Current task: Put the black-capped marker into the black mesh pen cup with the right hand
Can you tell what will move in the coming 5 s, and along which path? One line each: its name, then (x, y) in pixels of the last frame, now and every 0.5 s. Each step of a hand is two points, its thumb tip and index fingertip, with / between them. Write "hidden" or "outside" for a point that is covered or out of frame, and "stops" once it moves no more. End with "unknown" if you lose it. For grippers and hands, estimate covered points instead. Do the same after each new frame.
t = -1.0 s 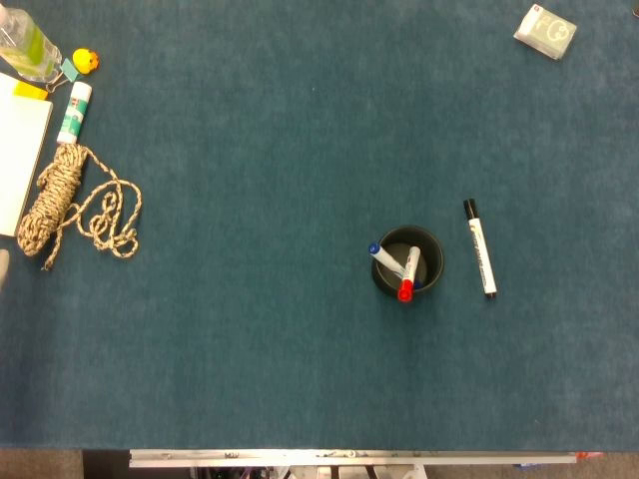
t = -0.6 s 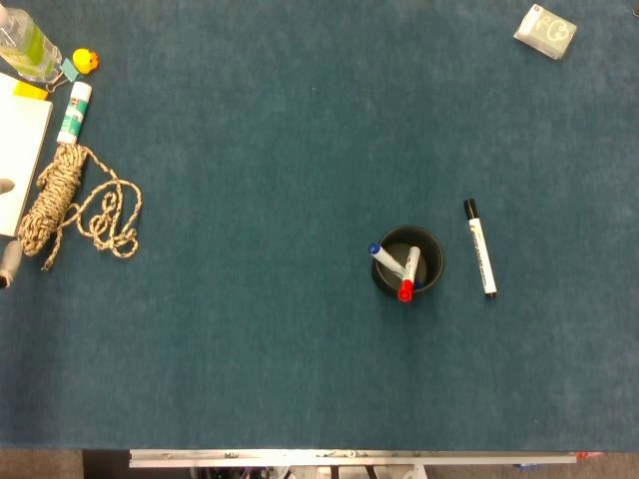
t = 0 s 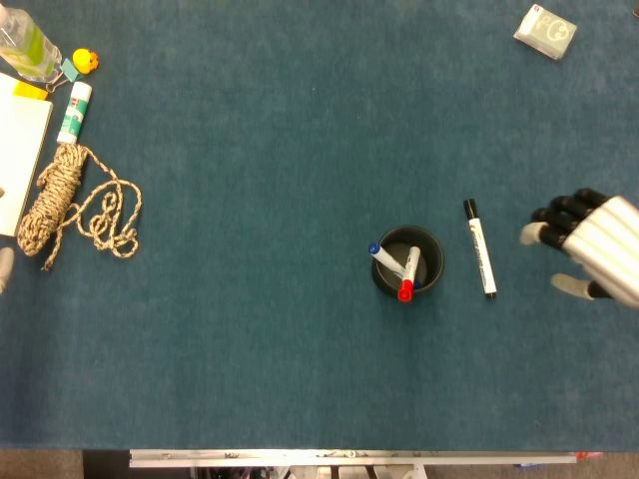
black-capped white marker: (480, 249) (480, 249) (480, 249) (480, 249) (480, 249) (485, 249) (486, 246) (500, 239) (491, 227) (453, 254) (421, 264)
right robot hand: (554, 279)/(523, 239) (510, 242)/(479, 215) (501, 276)/(466, 254) (500, 274)/(466, 265) (496, 272)/(465, 270) (495, 273)/(468, 273) (495, 273)/(474, 273) (492, 269)/(474, 262) (484, 261)/(477, 247) (457, 281)/(452, 264) (431, 287)/(423, 261)

